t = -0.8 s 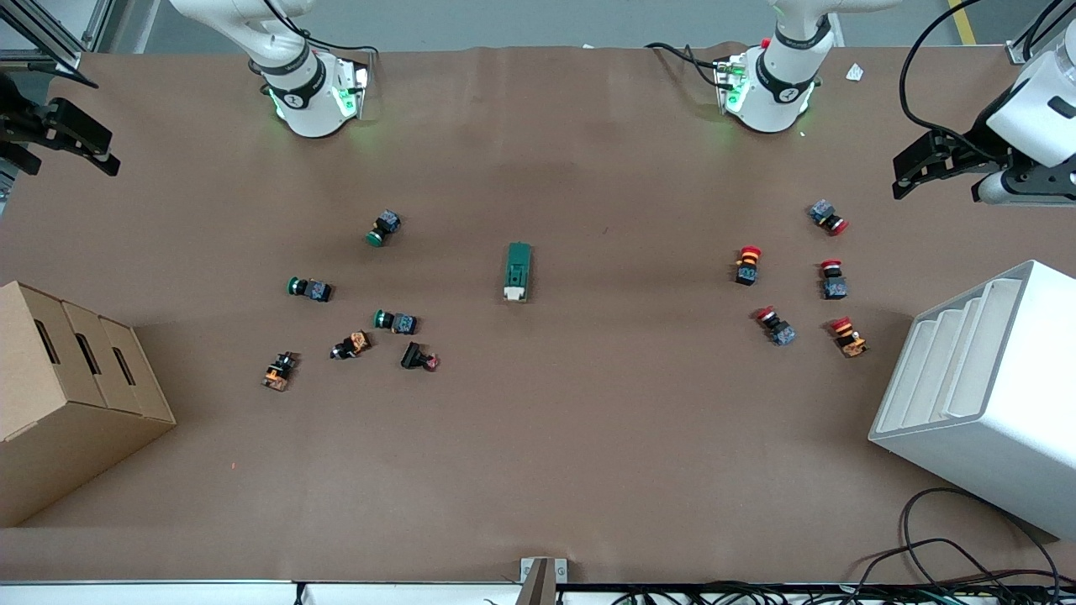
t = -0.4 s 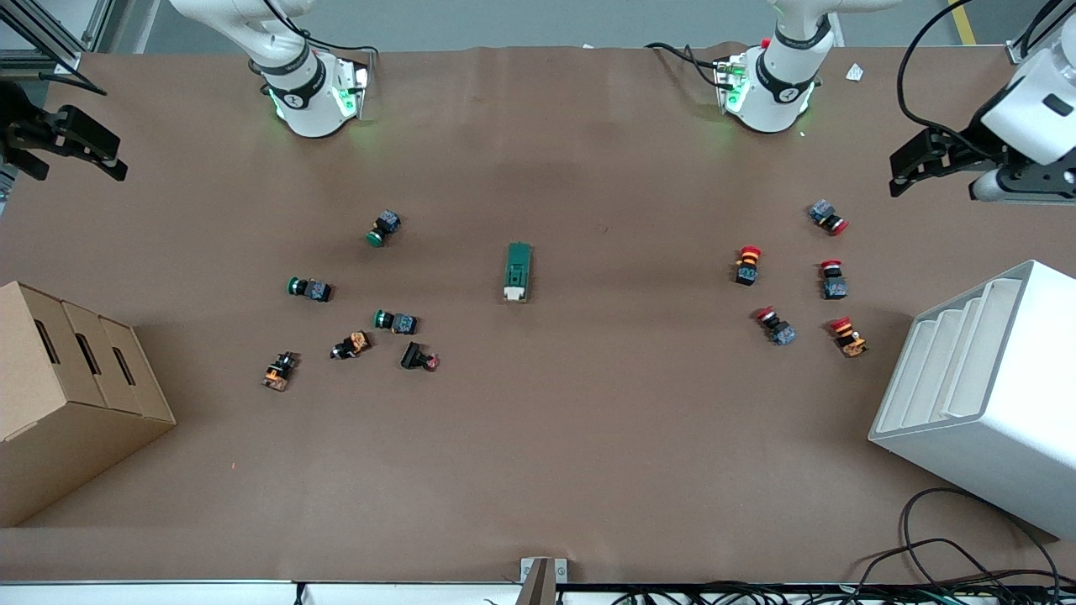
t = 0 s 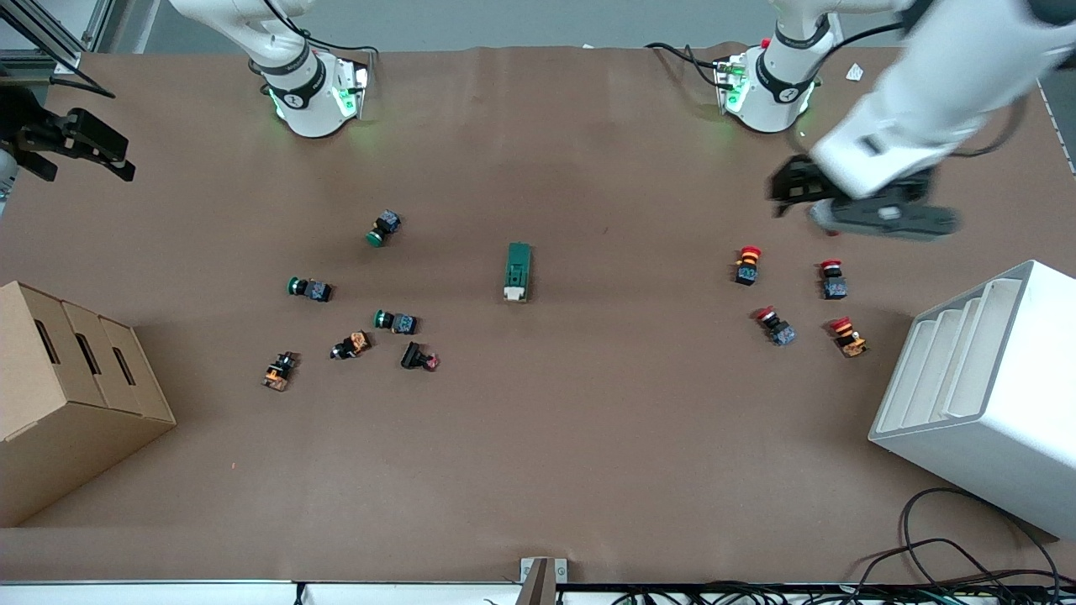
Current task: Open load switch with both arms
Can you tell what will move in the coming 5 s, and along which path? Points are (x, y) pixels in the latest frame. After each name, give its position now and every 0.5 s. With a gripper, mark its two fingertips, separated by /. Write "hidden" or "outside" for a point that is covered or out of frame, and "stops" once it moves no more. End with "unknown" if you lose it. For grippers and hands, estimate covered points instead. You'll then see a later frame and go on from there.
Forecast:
robot's left gripper: (780, 212)/(848, 220) (587, 229)/(645, 228) (508, 226)/(554, 215) (490, 232)/(532, 221) (494, 240)/(535, 237) (502, 260)/(542, 259) stops
robot's right gripper: (57, 174)/(129, 174) (77, 176)/(148, 179) (168, 195)/(232, 207) (301, 230)/(354, 252) (415, 249)/(455, 281) (467, 268)/(487, 309) (495, 278)/(502, 321) (502, 252)/(511, 293) (508, 231)/(519, 274) (509, 214)/(522, 255) (506, 209)/(519, 250)

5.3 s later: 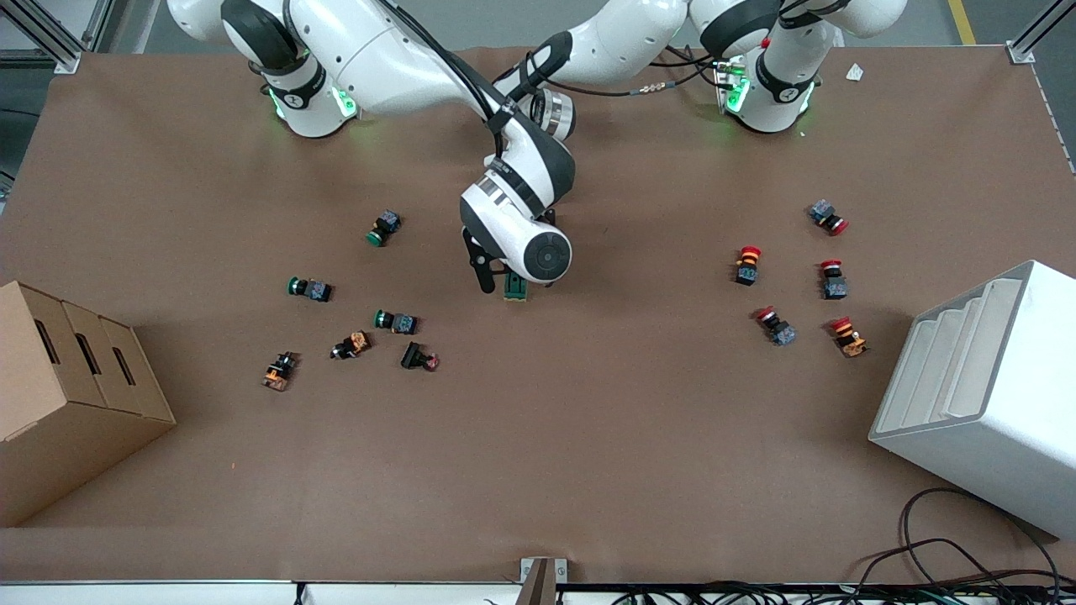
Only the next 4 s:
robot's left gripper: (498, 257)/(539, 260) (499, 249)/(540, 247) (483, 241)/(526, 230) (501, 258)/(550, 238) (620, 290)/(680, 267) (754, 314)/(822, 298) (847, 248)/(921, 245) (890, 190)/(963, 188) (898, 171)/(970, 170)
robot's right gripper: (502, 214)/(516, 255) (427, 266)/(459, 304) (273, 324)/(325, 347) (146, 337)/(209, 341) (72, 298)/(142, 299) (58, 221)/(131, 223) (42, 190)/(117, 193) (40, 168)/(110, 171) (42, 167)/(112, 170)

